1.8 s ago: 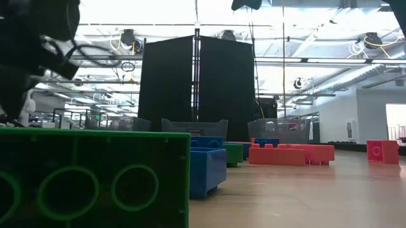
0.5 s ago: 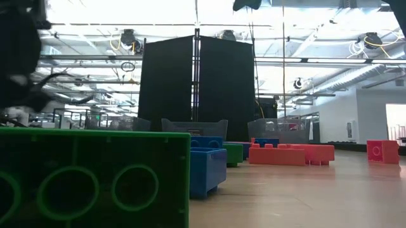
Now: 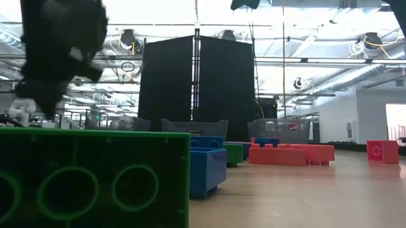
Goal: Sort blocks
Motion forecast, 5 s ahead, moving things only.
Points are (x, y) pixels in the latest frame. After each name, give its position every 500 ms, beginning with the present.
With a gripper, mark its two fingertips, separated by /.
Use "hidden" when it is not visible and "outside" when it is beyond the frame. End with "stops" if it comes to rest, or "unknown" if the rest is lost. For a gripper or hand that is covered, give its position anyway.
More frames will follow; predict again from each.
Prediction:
robot's left gripper: (47, 117)/(47, 117) (2, 131)/(2, 131) (57, 140)/(57, 140) (146, 94)/(146, 94) outside outside outside outside outside outside outside
robot's right gripper: (231, 16)/(231, 16) (231, 16)/(231, 16) (231, 16)/(231, 16) (225, 15)/(225, 15) (181, 39)/(181, 41) (113, 96)/(116, 97) (105, 119)/(107, 115) (112, 145)/(113, 137) (127, 145)/(130, 137) (124, 126)/(126, 121) (131, 154)/(132, 147)

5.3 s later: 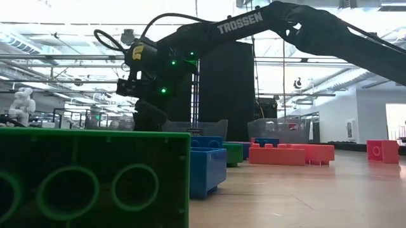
green brick: hidden (110, 92) (123, 82) (126, 100) hidden hidden hidden hidden hidden hidden hidden
small green brick: (230, 155) (230, 155) (230, 155) (230, 155) (230, 155) (230, 155) (230, 155) (222, 155) (211, 126) (201, 90) (191, 54)
robot's right gripper: (138, 160)/(139, 157) (103, 94)/(109, 97) (121, 77)/(127, 81) (123, 95)/(129, 99) (109, 46)/(117, 64) (225, 32)/(216, 51) (220, 111)/(208, 120) (219, 174)/(212, 171) (211, 161)/(211, 161) (230, 69)/(232, 69) (179, 61)/(182, 64)

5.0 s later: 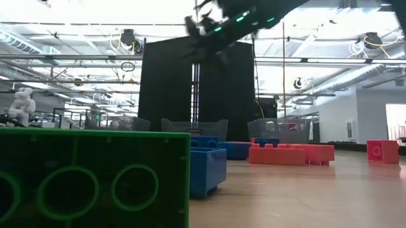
small green brick: (191, 54) (169, 67) (148, 80) (135, 87) hidden hidden hidden hidden hidden hidden hidden
robot's left gripper: outside outside (98, 0)/(98, 0) (96, 27)/(96, 27) (92, 34)/(92, 34) (87, 30)/(87, 30) (86, 30)/(86, 30) stops
robot's right gripper: (179, 61)/(182, 64) (127, 74)/(131, 78) (121, 73)/(134, 86) (121, 79)/(133, 90) (124, 57)/(132, 71) (164, 44)/(153, 63) (128, 81)/(122, 95) (117, 126)/(117, 132) (132, 171)/(130, 168) (141, 169)/(141, 168) (113, 110)/(114, 109)

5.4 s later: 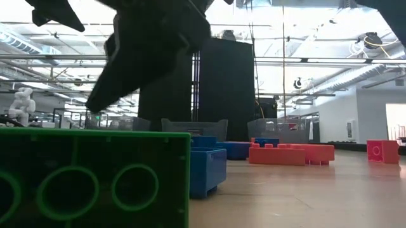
long green brick: hidden hidden hidden hidden hidden hidden hidden hidden (133, 122) (121, 61) (124, 90)
robot's right gripper: (98, 123)/(96, 118) (117, 162)/(115, 156) (145, 159)/(138, 155) (118, 131)/(103, 128) (115, 172)/(101, 164) (111, 149)/(99, 144) (129, 156)/(110, 145) (125, 192)/(113, 179) (138, 129)/(135, 128) (115, 67)/(121, 71) (121, 93)/(127, 97)

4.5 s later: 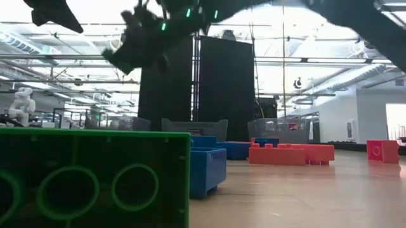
long green brick: (71, 189) (71, 189) (71, 189) (71, 189) (71, 189) (71, 189) (71, 189) (71, 189) (81, 181) (122, 138) (159, 90)
long green brick: (121, 61) (124, 90) hidden hidden hidden hidden hidden hidden hidden hidden (117, 132)
robot's right gripper: (115, 67)/(121, 71) (121, 93)/(127, 97) (121, 100)/(133, 106) (112, 38)/(121, 50) (128, 6)/(126, 37) (89, 25)/(94, 63) outside/(39, 103) outside/(25, 182) outside (98, 173)/(107, 174) (137, 117)/(139, 121)

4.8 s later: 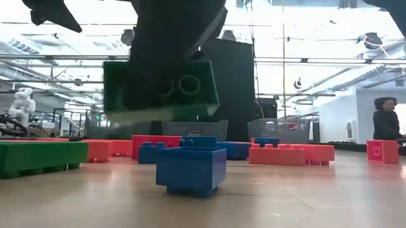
long green brick: (160, 90) (156, 91) (146, 94) (135, 77) (135, 56) (132, 71) (128, 93) (123, 116) (121, 129) stops
robot's right gripper: (137, 129)/(139, 133) (142, 112)/(143, 114) (136, 106)/(137, 107) (126, 80)/(129, 82) (131, 49)/(135, 51) (130, 72)/(133, 74) (128, 93)/(131, 96) (129, 95)/(134, 99) (121, 81)/(125, 87) (88, 56)/(92, 66) (86, 73)/(79, 76)

